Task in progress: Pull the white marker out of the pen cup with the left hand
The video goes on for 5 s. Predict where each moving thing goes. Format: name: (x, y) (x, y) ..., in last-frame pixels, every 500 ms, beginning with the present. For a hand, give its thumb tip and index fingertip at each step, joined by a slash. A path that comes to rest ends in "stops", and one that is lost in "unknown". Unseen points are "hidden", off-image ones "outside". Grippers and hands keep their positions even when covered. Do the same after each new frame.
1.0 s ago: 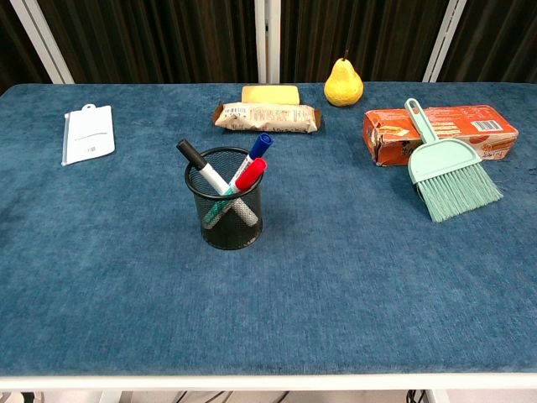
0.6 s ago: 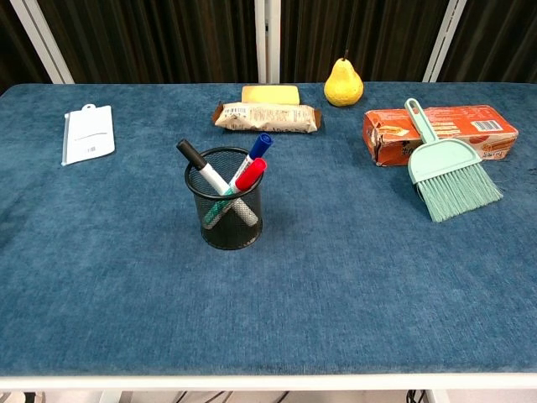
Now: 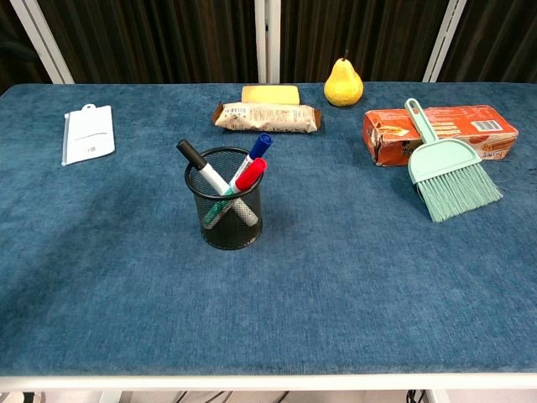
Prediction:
white marker with black cap: (217, 182) (217, 182) (217, 182) (217, 182) (217, 182) (217, 182) (214, 174) (200, 139) (170, 74) (143, 129) (125, 176)
marker with blue cap: (239, 176) (239, 176) (239, 176) (239, 176) (239, 176) (238, 176) (238, 178) (239, 182) (239, 186) stops
left robot hand: outside (128, 152)/(161, 111) (154, 160)/(181, 128) (178, 161)/(198, 140) (181, 157)/(191, 145) (182, 153)/(187, 146) (183, 144)/(186, 138) (168, 102)/(172, 95) (128, 30)/(134, 21) (117, 90)/(134, 74) outside

